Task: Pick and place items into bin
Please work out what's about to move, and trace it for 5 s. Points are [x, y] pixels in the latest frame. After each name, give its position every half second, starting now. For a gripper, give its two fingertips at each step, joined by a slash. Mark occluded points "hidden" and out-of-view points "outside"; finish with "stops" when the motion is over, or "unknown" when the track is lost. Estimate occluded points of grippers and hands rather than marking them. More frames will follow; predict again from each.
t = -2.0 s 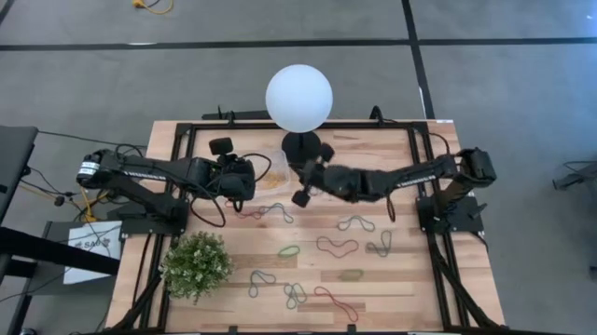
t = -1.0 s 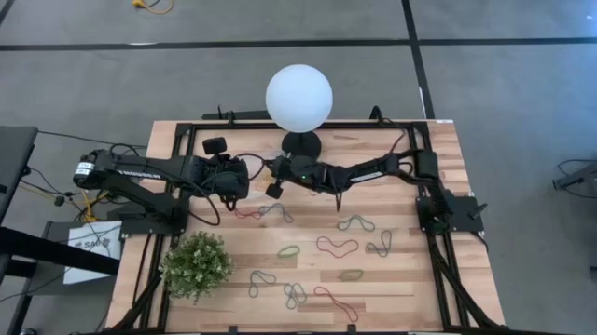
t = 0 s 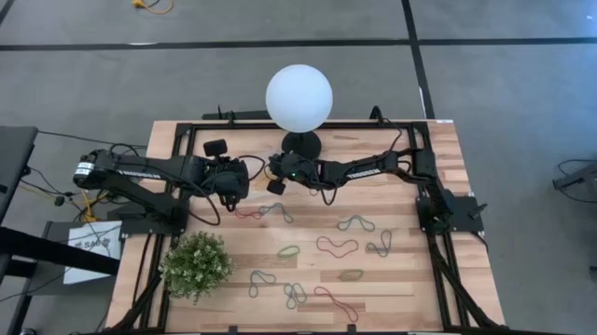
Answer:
robot's right gripper: [270, 157]/[270, 157] [275, 160]/[275, 160] [274, 164]/[274, 164] [272, 167]/[275, 161] [280, 176]/[281, 169] [313, 206]/[313, 199] [318, 197]/[317, 190] [315, 197]/[314, 190] [314, 194]/[313, 190] [311, 195]/[311, 195] [284, 184]/[284, 184]

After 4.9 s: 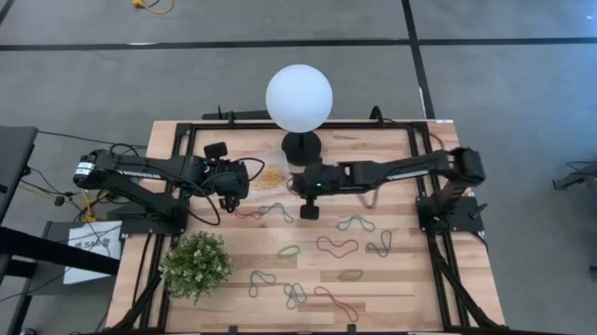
robot's left gripper: [234, 169]/[235, 173] [222, 160]/[223, 164] [203, 151]/[206, 155] [202, 153]/[205, 157] [207, 168]/[208, 172] [214, 189]/[214, 193] [220, 187]/[221, 191] [227, 204]/[227, 208] [230, 211]/[230, 215] [249, 215]/[249, 219] [250, 212]/[250, 215]
robot's right gripper: [291, 189]/[291, 189] [263, 174]/[263, 174] [244, 168]/[244, 168] [244, 171]/[245, 170] [246, 184]/[247, 178] [262, 198]/[262, 191] [309, 151]/[310, 143] [334, 181]/[333, 174] [320, 199]/[320, 192] [319, 204]/[319, 197] [320, 205]/[319, 199]

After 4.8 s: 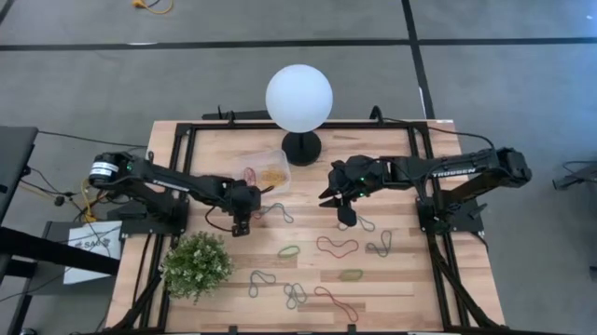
red rubber band: [243, 210] [243, 210] [243, 210] hidden hidden hidden hidden hidden hidden hidden [255, 168]
robot's left gripper: [250, 213]/[250, 217] [247, 212]/[247, 216] [246, 211]/[247, 214] [246, 220]/[247, 224] [248, 213]/[249, 216] [245, 211]/[246, 214] [243, 211]/[243, 213] [256, 206]/[256, 206] [253, 163]/[253, 163] [253, 157]/[253, 157] [246, 149]/[246, 149]

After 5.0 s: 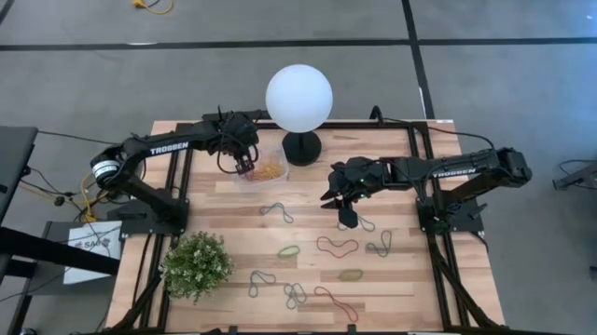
robot's left gripper: [246, 149]/[246, 149] [242, 146]/[242, 146] [247, 154]/[247, 154] [245, 153]/[246, 155] [249, 157]/[250, 159] [279, 175]/[279, 178] [284, 219]/[283, 222] [274, 227]/[274, 230] [263, 218]/[263, 221] [258, 217]/[258, 220] [263, 214]/[263, 217]
robot's right gripper: [321, 207]/[321, 200] [321, 207]/[321, 200] [321, 207]/[321, 200] [321, 207]/[321, 200] [321, 207]/[320, 200] [319, 206]/[318, 199] [317, 206]/[316, 199] [315, 223]/[315, 217] [336, 240]/[336, 233] [335, 246]/[335, 240] [335, 245]/[335, 238]

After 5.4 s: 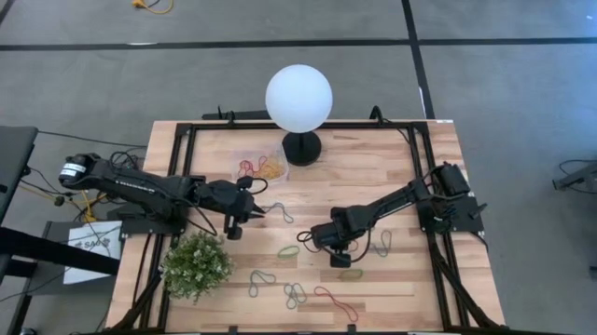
red rubber band: [337, 247] hidden [268, 169] [247, 169] stops
robot's left gripper: [264, 213]/[264, 216] [264, 209]/[264, 212] [250, 231]/[249, 234] [246, 234]/[246, 236] [244, 239]/[243, 242] [245, 236]/[244, 239] [247, 232]/[246, 235] [251, 231]/[251, 234] [254, 232]/[253, 234] [257, 231]/[257, 234] [260, 231]/[259, 234]
robot's right gripper: [335, 244]/[335, 243] [309, 202]/[309, 202] [264, 163]/[264, 163] [245, 156]/[245, 156] [248, 167]/[248, 167] [247, 181]/[247, 177] [259, 195]/[259, 189] [321, 232]/[321, 228] [333, 280]/[333, 276] [329, 296]/[329, 291] [332, 291]/[334, 287]

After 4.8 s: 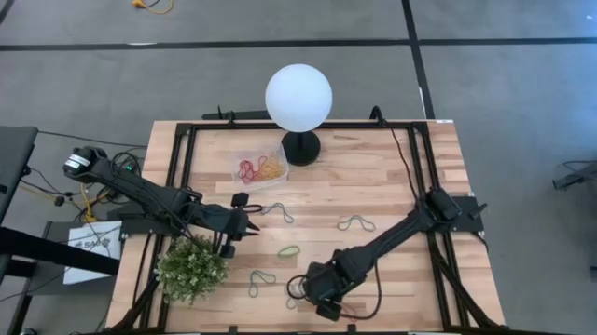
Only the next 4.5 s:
red rubber band: [337, 303] [337, 303] [337, 303] hidden hidden [256, 181] [245, 174] stops
robot's left gripper: [259, 231]/[259, 234] [260, 231]/[259, 234] [260, 232]/[260, 235] [262, 227]/[261, 230] [257, 217]/[257, 220] [246, 195]/[246, 198] [242, 202]/[243, 205] stops
robot's right gripper: [331, 293]/[332, 289] [332, 299]/[335, 293] [332, 299]/[335, 293] [329, 285]/[329, 284] [308, 205]/[308, 205] [253, 166]/[253, 166] [243, 170]/[243, 170] [243, 174]/[244, 172] [241, 181]/[242, 177] [270, 216]/[270, 212]

